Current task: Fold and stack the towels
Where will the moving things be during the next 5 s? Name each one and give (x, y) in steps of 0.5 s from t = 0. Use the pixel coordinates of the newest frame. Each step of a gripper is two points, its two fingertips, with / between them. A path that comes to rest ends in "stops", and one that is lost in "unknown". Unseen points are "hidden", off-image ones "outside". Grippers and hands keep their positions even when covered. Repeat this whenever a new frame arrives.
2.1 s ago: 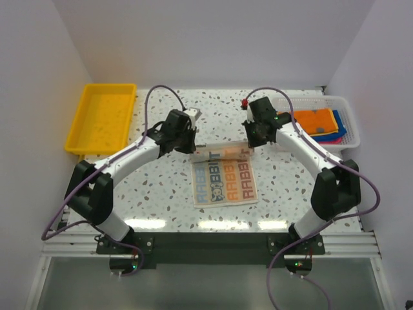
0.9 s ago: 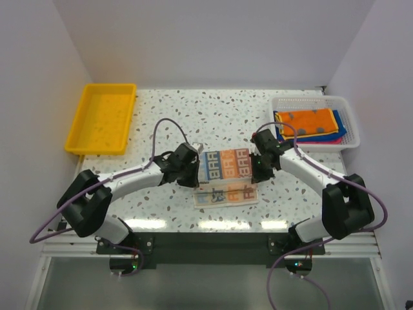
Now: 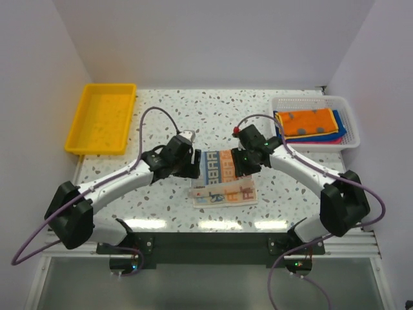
striped lettered towel: (225, 179) (223, 180) (223, 181) (222, 182) (221, 183) (220, 183) (215, 183) stops
robot's left gripper: (182, 170)/(199, 173) (195, 158)/(202, 159) (196, 161)/(203, 161) (197, 160)/(203, 160) (189, 158)/(202, 157) (193, 187)/(201, 188) (180, 192)/(192, 192) (172, 151)/(189, 157) (181, 147)/(192, 158) (182, 146)/(191, 157) (188, 149)/(191, 153)
robot's right gripper: (236, 176)/(245, 174) (224, 180)/(231, 177) (226, 190)/(233, 188) (229, 207)/(235, 204) (241, 190)/(248, 188) (244, 187)/(248, 186) (234, 187)/(239, 186) (236, 158)/(248, 149) (239, 159)/(246, 151) (242, 158)/(242, 158) (242, 158)/(242, 158)

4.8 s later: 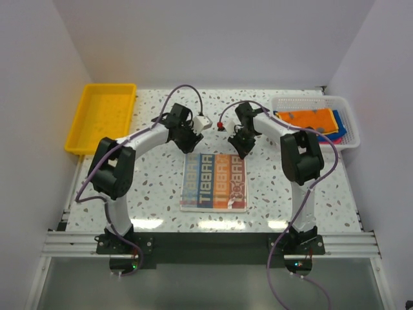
striped lettered towel: (214, 183) (213, 182) (213, 182) (213, 177) (213, 171) (213, 173) (214, 179) (214, 181) stops
robot's left gripper: (188, 145)/(192, 151) (187, 151)/(191, 156) (187, 153)/(190, 156) (188, 153)/(188, 153) (183, 143)/(183, 143) (183, 159)/(183, 159) (184, 170)/(184, 170) (182, 174)/(182, 174) (183, 186)/(183, 186) (176, 191)/(188, 195) (186, 189)/(193, 190)
robot's right gripper: (242, 158)/(242, 158) (242, 158)/(242, 158) (242, 157)/(242, 157) (242, 154)/(242, 154) (240, 138)/(240, 138) (243, 149)/(243, 149) (245, 166)/(245, 166) (244, 167)/(244, 167) (245, 178)/(245, 178) (241, 186)/(247, 183) (237, 184)/(240, 183)

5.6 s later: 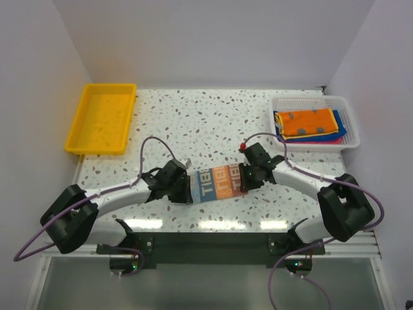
striped lettered towel: (216, 184) (213, 183) (206, 177) (203, 176) (203, 176) (204, 176) (205, 176) (205, 176) (205, 176) (203, 172) (206, 163)
robot's left gripper: (189, 201)/(192, 201) (186, 189)/(193, 189) (169, 176)/(179, 175) (184, 161)/(204, 166) (162, 178)/(181, 177) (156, 186)/(173, 182) (162, 187)/(175, 184) (165, 188)/(174, 186) (170, 185)/(174, 184) (172, 176)/(172, 176) (177, 149)/(177, 149)
robot's right gripper: (241, 189)/(244, 188) (234, 170)/(238, 169) (227, 171)/(231, 171) (241, 146)/(258, 148) (235, 183)/(249, 186) (226, 184)/(237, 190) (227, 188)/(232, 191) (230, 190)/(230, 190) (231, 191)/(231, 191) (231, 181)/(231, 181) (236, 147)/(236, 147)

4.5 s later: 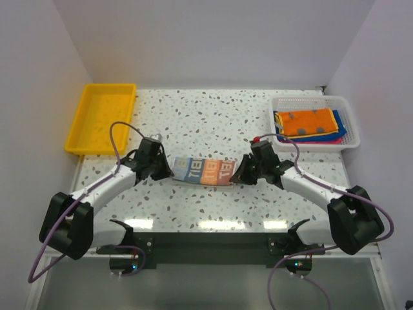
striped lettered towel: (203, 172) (206, 163) (206, 165) (206, 168) (206, 170) (208, 171) (209, 171) (210, 171) (203, 168) stops
robot's left gripper: (172, 175)/(172, 175) (177, 147)/(177, 147) (176, 160)/(176, 160) (174, 169)/(174, 169) (176, 182)/(176, 182) (174, 185)/(180, 183) (170, 169)/(179, 166) (183, 172)/(190, 170) (183, 148)/(202, 150) (222, 168)/(236, 176) (223, 173)/(232, 180)
robot's right gripper: (231, 180)/(231, 180) (236, 145)/(236, 145) (236, 158)/(236, 158) (236, 165)/(236, 165) (237, 174)/(237, 174) (238, 179)/(241, 181) (237, 159)/(242, 160) (231, 162)/(236, 163) (244, 151)/(262, 154) (262, 170)/(281, 177) (259, 171)/(277, 179)

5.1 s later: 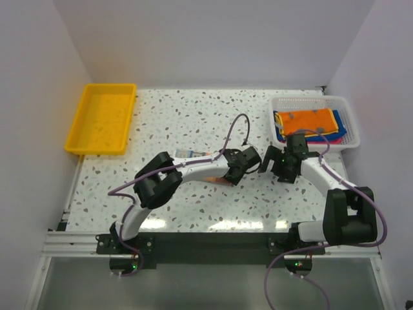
striped lettered towel: (203, 167) (203, 165) (203, 163) (203, 163) (204, 161) (208, 155) (211, 150) (228, 140) (270, 123) (288, 119) (302, 123)
robot's left gripper: (224, 174)/(232, 179) (224, 177)/(225, 178) (225, 170)/(227, 171) (223, 175)/(225, 176) (224, 172)/(226, 173) (222, 170)/(232, 173) (206, 155)/(226, 159) (144, 151)/(166, 151) (142, 156)/(164, 156) (142, 159)/(164, 159) (142, 160)/(163, 160)
robot's right gripper: (259, 171)/(277, 179) (242, 165)/(255, 177) (228, 159)/(236, 174) (231, 155)/(239, 170) (227, 157)/(235, 171) (228, 166)/(229, 168) (228, 160)/(228, 160) (250, 118)/(250, 118) (294, 103)/(294, 103) (317, 103)/(318, 103) (325, 103)/(325, 103)

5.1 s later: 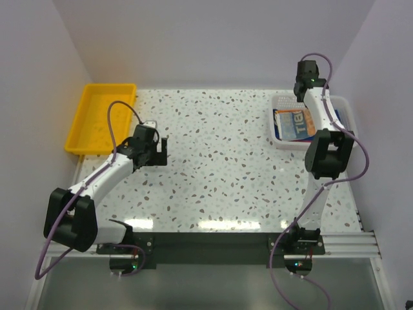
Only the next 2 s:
robot's left gripper: (142, 160)/(163, 161) (141, 160)/(163, 160) (126, 147)/(150, 145) (91, 159)/(116, 152) (80, 172)/(103, 165)
robot's right gripper: (323, 106)/(323, 106) (336, 114)/(354, 110) (345, 108)/(373, 120) (325, 159)/(353, 171) (331, 175)/(360, 183)

